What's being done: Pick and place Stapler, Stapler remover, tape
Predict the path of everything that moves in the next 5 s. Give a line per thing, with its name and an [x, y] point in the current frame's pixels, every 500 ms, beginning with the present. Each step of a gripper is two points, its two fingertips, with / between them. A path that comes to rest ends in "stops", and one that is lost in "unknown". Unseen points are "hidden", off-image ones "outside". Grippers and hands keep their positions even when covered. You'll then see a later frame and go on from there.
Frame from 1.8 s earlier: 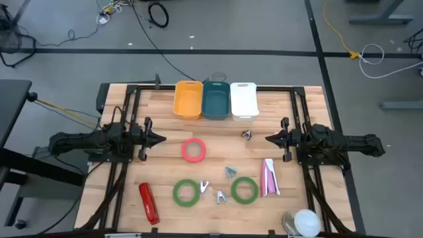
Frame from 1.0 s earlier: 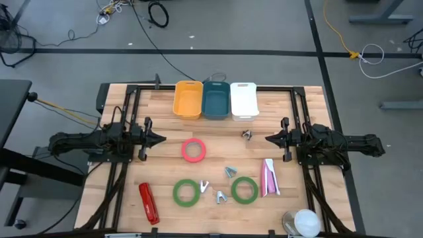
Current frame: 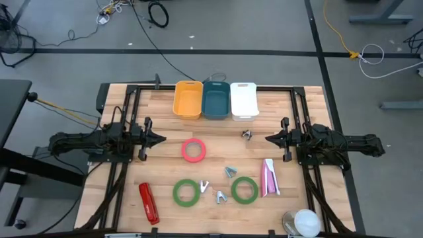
robot's right gripper: [265, 139]/[265, 138] [265, 139]/[265, 138] [265, 139]/[265, 138] [265, 139]/[265, 138] [265, 138]/[265, 138] [269, 135]/[269, 135] [278, 124]/[278, 124] [289, 117]/[289, 116] [293, 105]/[293, 105] [285, 102]/[285, 102] [265, 114]/[265, 114]

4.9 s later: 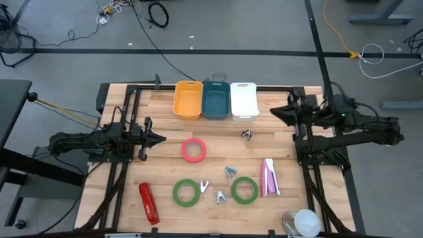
robot's right gripper: [269, 111]/[269, 111] [254, 125]/[254, 125] [252, 135]/[252, 134] [255, 141]/[254, 136] [256, 144]/[251, 136] [252, 140]/[247, 133] [252, 138]/[248, 132] [254, 140]/[249, 134] [252, 138]/[248, 131] [251, 138]/[249, 134] [250, 136]/[250, 135]

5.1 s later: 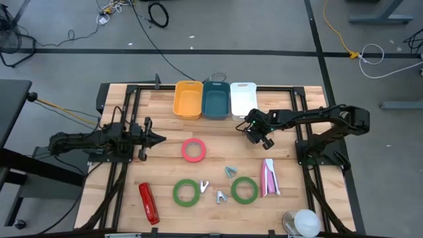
black staple remover: [247, 133] [247, 132] [242, 130] [237, 129] [239, 118] [243, 104] [245, 101] stops
robot's right gripper: [250, 136]/[250, 135] [250, 136]/[250, 136] [246, 140]/[246, 140] [240, 135]/[240, 135] [241, 123]/[241, 123] [246, 108]/[246, 108] stops

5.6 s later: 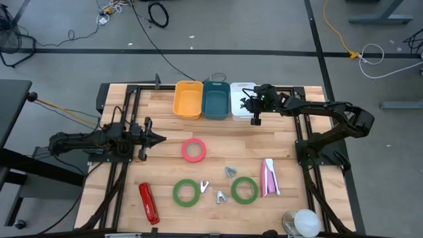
black staple remover: [245, 101] [245, 101] [244, 103] [242, 111] stops
robot's right gripper: [244, 106]/[244, 106] [244, 106]/[244, 106] [244, 106]/[244, 106] [244, 107]/[245, 105] [243, 106]/[244, 100] [242, 115]/[243, 108] [237, 135]/[237, 129] [237, 149]/[236, 142] [237, 158]/[236, 152] [237, 161]/[236, 155] [237, 164]/[235, 157]

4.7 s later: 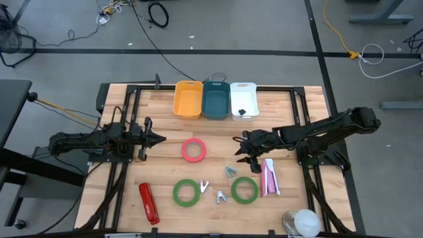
light teal staple remover: [231, 171] [231, 171] [231, 171] [231, 171] [231, 171] [231, 171] [231, 171] [231, 172] [231, 173] [229, 169] [227, 160]
robot's right gripper: [237, 162]/[236, 155] [237, 165]/[235, 156] [239, 172]/[237, 164] [236, 173]/[235, 165] [234, 171]/[233, 164] [233, 172]/[233, 165] [232, 173]/[232, 168] [232, 171]/[232, 169] [232, 170]/[232, 170] [231, 170]/[230, 169] [228, 158]/[228, 157]

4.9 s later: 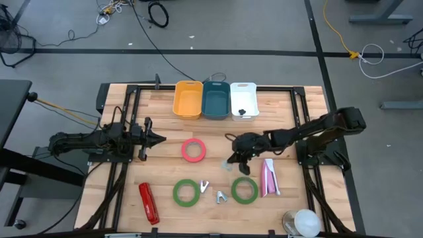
light teal staple remover: [227, 165] [228, 142] [236, 111] [240, 106] [244, 101] [248, 97] [248, 99] [248, 102] stops
robot's right gripper: [228, 161]/[228, 161] [229, 138]/[230, 138] [237, 109]/[238, 109] [245, 97]/[245, 97] [249, 95]/[249, 95] [250, 95]/[250, 95] [248, 96]/[252, 94] [245, 99]/[249, 95] [243, 102]/[247, 97] [243, 114]/[246, 108] [241, 133]/[241, 125]

